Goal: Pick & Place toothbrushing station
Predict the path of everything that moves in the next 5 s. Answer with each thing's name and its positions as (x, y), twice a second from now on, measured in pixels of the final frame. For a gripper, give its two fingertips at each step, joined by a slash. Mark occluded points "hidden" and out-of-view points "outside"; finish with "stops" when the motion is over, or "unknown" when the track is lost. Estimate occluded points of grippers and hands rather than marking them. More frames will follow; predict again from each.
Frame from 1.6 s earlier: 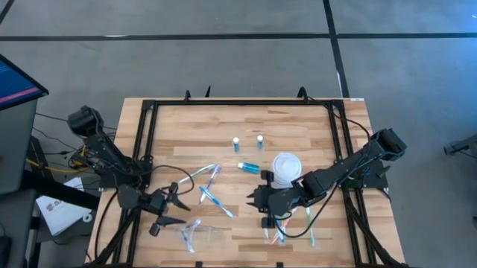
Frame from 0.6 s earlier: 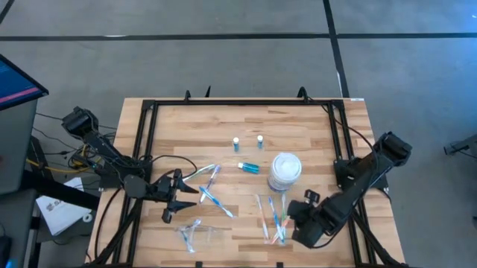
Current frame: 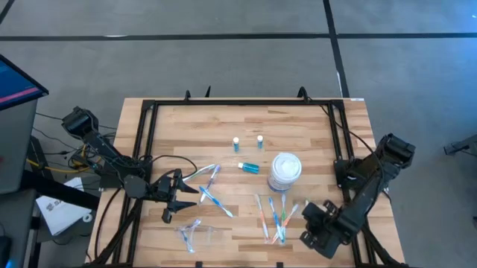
light green toothbrush: (310, 222) (310, 221) (311, 220) (310, 220) (310, 220) (312, 217) (304, 216) (290, 214) (278, 210) (279, 211) (283, 215)
robot's left gripper: (199, 193)/(197, 203) (200, 190)/(198, 201) (200, 190)/(198, 201) (200, 190)/(198, 201) (200, 190)/(198, 201) (200, 190)/(198, 201) (200, 192)/(197, 203) (203, 193)/(199, 203) (215, 187)/(212, 195) (239, 191)/(236, 199) (249, 194)/(246, 202)
robot's right gripper: (307, 225)/(309, 221) (311, 228)/(314, 225) (312, 230)/(315, 227) (312, 228)/(315, 225) (315, 226)/(315, 226) (320, 221)/(320, 221) (313, 221)/(313, 221) (299, 217)/(299, 217) (289, 213)/(289, 213) stops

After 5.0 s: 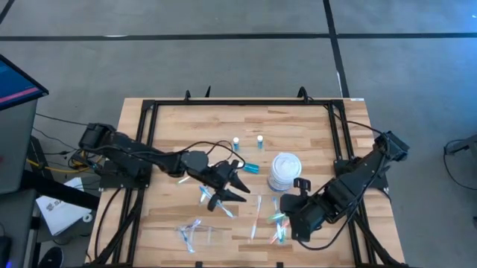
robot's left gripper: (249, 194)/(246, 202) (245, 201)/(241, 209) (245, 201)/(241, 209) (245, 202)/(241, 210) (245, 202)/(241, 210) (244, 203)/(240, 211) (244, 204)/(240, 212) (244, 204)/(240, 212) (244, 204)/(240, 212) (244, 204)/(240, 212) (248, 195)/(245, 202)
robot's right gripper: (286, 213)/(286, 213) (299, 214)/(299, 213) (303, 215)/(305, 208) (304, 215)/(307, 204) (301, 211)/(304, 200) (301, 211)/(303, 199) (303, 211)/(305, 201) (302, 207)/(302, 206) (304, 207)/(304, 207) (301, 203)/(301, 203) (295, 198)/(295, 198)

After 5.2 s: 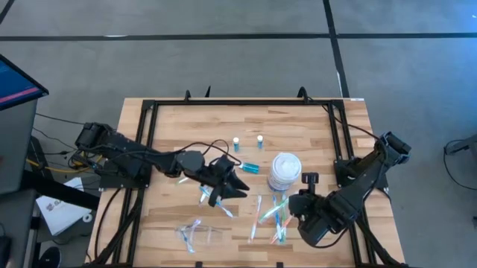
light green toothbrush: (277, 208) (279, 204) (277, 204) (274, 204) (272, 203) (268, 203) (268, 203) (266, 202) (265, 203) (251, 204) (226, 207)
robot's left gripper: (249, 190)/(247, 196) (258, 194)/(257, 198) (274, 195)/(272, 199) (273, 195)/(272, 199) (274, 193)/(273, 197) (274, 194)/(273, 197) (273, 194)/(273, 196) (273, 195)/(273, 195) (272, 196)/(272, 196) (259, 199)/(258, 200) (228, 204)/(228, 205)
robot's right gripper: (294, 195)/(294, 195) (287, 190)/(287, 190) (285, 189)/(285, 189) (281, 189)/(281, 189) (278, 189)/(278, 189) (272, 186)/(272, 186) (272, 188)/(272, 188) (273, 192)/(272, 188) (273, 203)/(272, 192) (275, 204)/(275, 196) (272, 200)/(272, 193)

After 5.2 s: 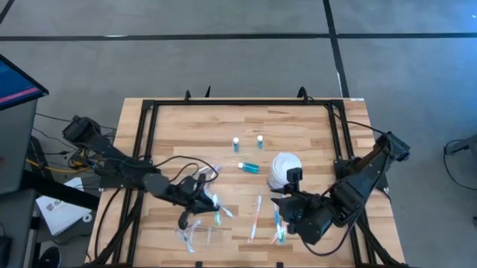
light green toothbrush: (216, 209) (205, 209) (193, 209) (182, 222) (181, 230) (184, 235) (186, 236) (187, 235) stops
robot's left gripper: (220, 207)/(220, 208) (208, 197)/(208, 198) (194, 206)/(194, 206) (178, 218)/(178, 219) (179, 229)/(178, 230) (180, 234)/(180, 235) (182, 235)/(182, 236) (183, 233)/(183, 234) (183, 231)/(182, 234) (184, 223)/(183, 233) (183, 220)/(181, 233)

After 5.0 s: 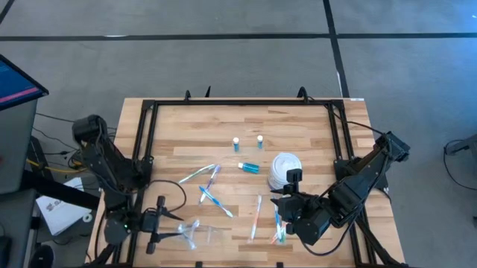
light green toothbrush: (189, 232) (186, 236) (183, 241) stops
orange toothbrush: (285, 226) (285, 226) (285, 226) (285, 226) (285, 226) (285, 226) (285, 225) (285, 224) (284, 221) (283, 217) (281, 213)
blue toothbrush: (277, 219) (277, 219) (277, 219) (277, 219) (277, 219) (277, 219) (277, 218) (275, 217) (272, 214) (268, 209) (262, 206)
robot's left gripper: (183, 220)/(181, 233) (179, 214)/(176, 228) (187, 199)/(186, 213) (200, 191)/(199, 204) (205, 189)/(203, 202) (205, 189)/(203, 202) (205, 192)/(202, 205) stops
robot's right gripper: (271, 199)/(271, 192) (276, 211)/(276, 204) (290, 214)/(290, 208) (294, 215)/(293, 209) (295, 217)/(295, 211) (293, 217)/(292, 212) (295, 215)/(293, 209) (292, 216)/(292, 212) (291, 215)/(291, 215) (294, 210)/(294, 210) (294, 205)/(294, 205)

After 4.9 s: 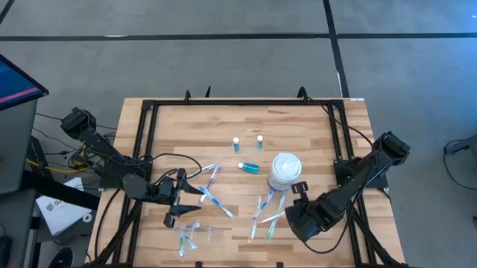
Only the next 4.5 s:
orange toothbrush: (282, 214) (277, 208) (267, 207) (257, 205) (250, 204) (244, 203) (236, 203) stops
blue toothbrush: (264, 205) (254, 211) stops
robot's left gripper: (204, 194)/(202, 208) (210, 193)/(206, 205) (224, 184)/(221, 192) (243, 191)/(240, 197) (249, 192)/(246, 197) (248, 194)/(246, 197) (247, 196)/(245, 199) (247, 195)/(245, 199) (246, 198)/(245, 199) (245, 199)/(245, 200)
robot's right gripper: (294, 207)/(294, 207) (290, 201)/(290, 201) (278, 196)/(278, 196) (269, 190)/(269, 190) (262, 191)/(262, 191) (253, 189)/(253, 189) (246, 189)/(246, 189) (246, 193)/(246, 193) stops

